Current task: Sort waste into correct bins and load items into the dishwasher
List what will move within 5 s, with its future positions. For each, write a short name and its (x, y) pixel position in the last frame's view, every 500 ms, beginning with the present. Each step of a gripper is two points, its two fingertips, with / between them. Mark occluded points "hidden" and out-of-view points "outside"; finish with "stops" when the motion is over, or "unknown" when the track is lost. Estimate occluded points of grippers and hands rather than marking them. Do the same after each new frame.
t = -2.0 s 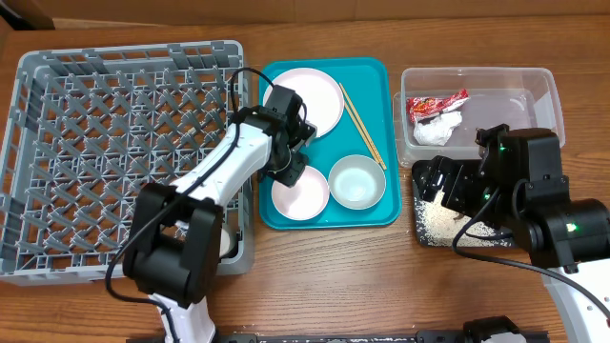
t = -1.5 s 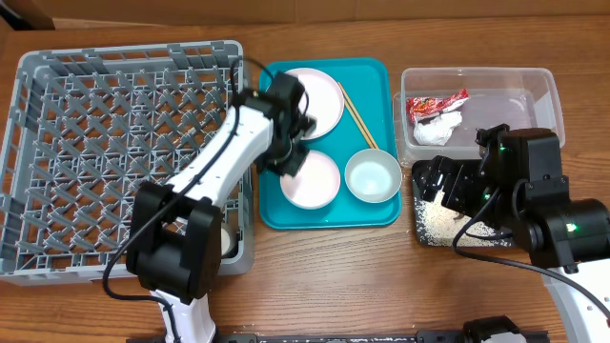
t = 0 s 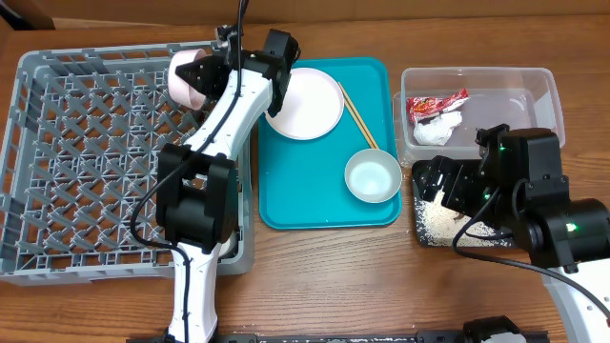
pink bowl: (187, 78) (202, 94) (202, 89) (202, 84) (202, 78) (202, 78) (202, 78) (202, 78) (202, 78) (202, 78) hidden
pale grey bowl: (373, 176) (373, 176) (373, 176) (373, 176) (373, 176) (373, 176) (373, 176) (373, 176) (373, 176) (358, 174) hidden
robot's left gripper: (178, 73)/(178, 73) (179, 70)/(200, 81) (193, 38)/(222, 49) (217, 51)/(254, 71) (329, 130)/(365, 144) (338, 151)/(362, 161) (344, 158)/(355, 162) (347, 159)/(353, 161) (346, 159)/(356, 163) (332, 160)/(332, 160) (166, 99)/(166, 99)

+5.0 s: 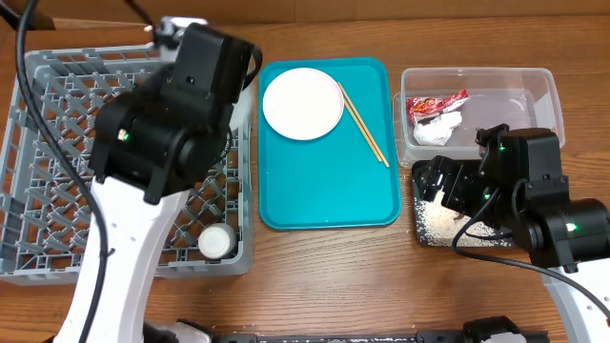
pale grey bowl: hidden (175, 123) (179, 137) (183, 144) (185, 147) (185, 156) (189, 155) (193, 154) (203, 164) (211, 171) (220, 173)
robot's left gripper: (166, 99)/(166, 99) (170, 111)/(170, 111) (176, 137)/(176, 137) (175, 131)/(175, 131) (176, 148)/(176, 148) (175, 153)/(176, 153) (183, 151)/(183, 151) (187, 147)/(190, 147) (181, 140)/(205, 149) (187, 130)/(218, 152) (219, 114)/(265, 124)

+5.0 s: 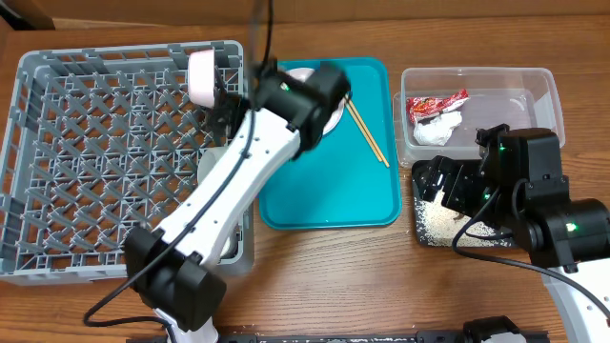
pink plate: (303, 103) (303, 103) (303, 103) (298, 101) (294, 98) (289, 96) (243, 112) (197, 127) (180, 133) (179, 140) (179, 143)
robot's left gripper: (219, 114)/(265, 124) (310, 106)/(349, 125) (304, 123)/(329, 141) (310, 128)/(326, 140) (321, 138)/(321, 138) (327, 101)/(327, 101) (203, 55)/(204, 55) (181, 108)/(181, 108) (187, 123)/(188, 122) (177, 127)/(189, 122) (212, 106)/(240, 108)

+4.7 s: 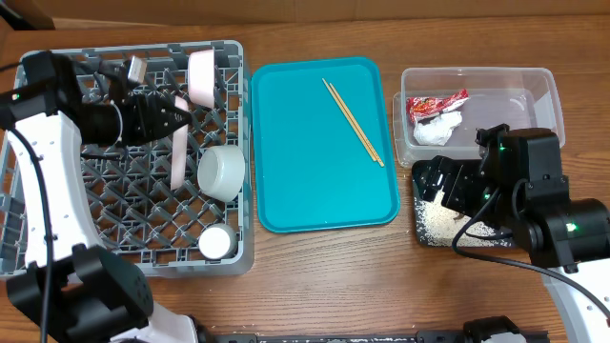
wooden chopstick: (349, 120) (349, 120) (349, 120) (349, 120) (349, 120) (349, 120) (329, 127) (316, 131) stops
wooden chopstick: (356, 125) (356, 125) (356, 125) (356, 125) (356, 125) (356, 125) (339, 136) (328, 138) stops
robot's left gripper: (179, 122)/(192, 117) (251, 98)/(282, 101) (321, 123)/(351, 121) (326, 126)/(353, 124) (343, 97)/(373, 104) (341, 107)/(365, 123) (312, 124)/(343, 142) (317, 147)/(353, 150) (298, 138)/(335, 133) (290, 136)/(322, 127) (297, 137)/(312, 132)

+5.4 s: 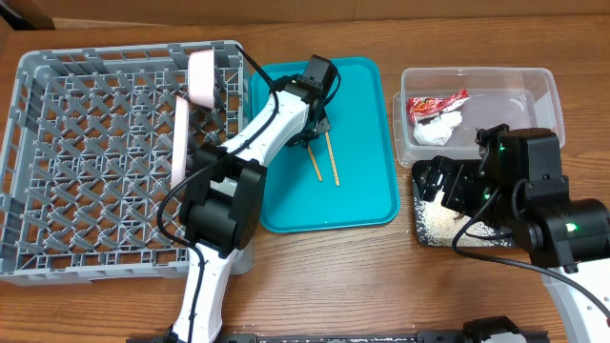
pink bowl: (202, 78) (202, 78) hidden hidden hidden hidden (217, 102) (217, 106) stops
wooden chopstick: (304, 135) (295, 134) (264, 110) (234, 86) (230, 96) (227, 106) (225, 112) stops
wooden chopstick: (328, 138) (328, 138) (328, 138) (328, 138) (328, 138) (328, 138) (328, 138) (328, 138) (329, 139) (331, 140) (301, 133)
robot's left gripper: (303, 134)/(304, 134) (295, 132)/(295, 132) (242, 91)/(242, 91) (234, 72)/(234, 72) (235, 80)/(235, 80) (209, 78)/(240, 80) (228, 75)/(254, 78) (308, 107)/(333, 111) (324, 147)/(339, 147) (333, 148)/(333, 148) (314, 136)/(314, 136)

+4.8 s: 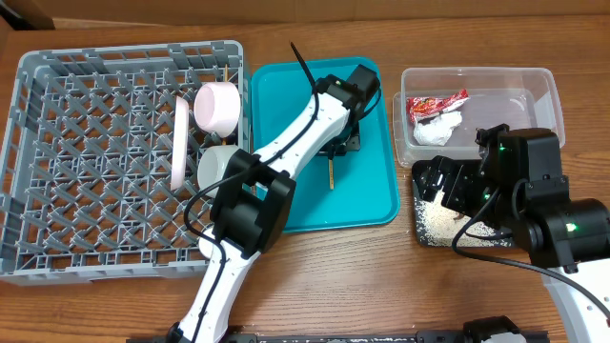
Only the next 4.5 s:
wooden chopstick: (330, 141) (258, 122) (223, 143) (197, 183) stops
robot's left gripper: (329, 150)/(329, 150) (255, 127)/(256, 127) (220, 148)/(220, 148) (185, 151)/(218, 152) (209, 119)/(240, 121) (171, 126)/(242, 125) (168, 125)/(240, 125) (173, 124)/(244, 123) stops
robot's right gripper: (416, 176)/(461, 192) (416, 176)/(461, 192) (416, 176)/(461, 192) (416, 176)/(461, 192) (416, 176)/(461, 192) (416, 176)/(461, 192) (418, 181)/(462, 198) (486, 184)/(535, 197) (457, 185)/(499, 187) (449, 192)/(493, 192)

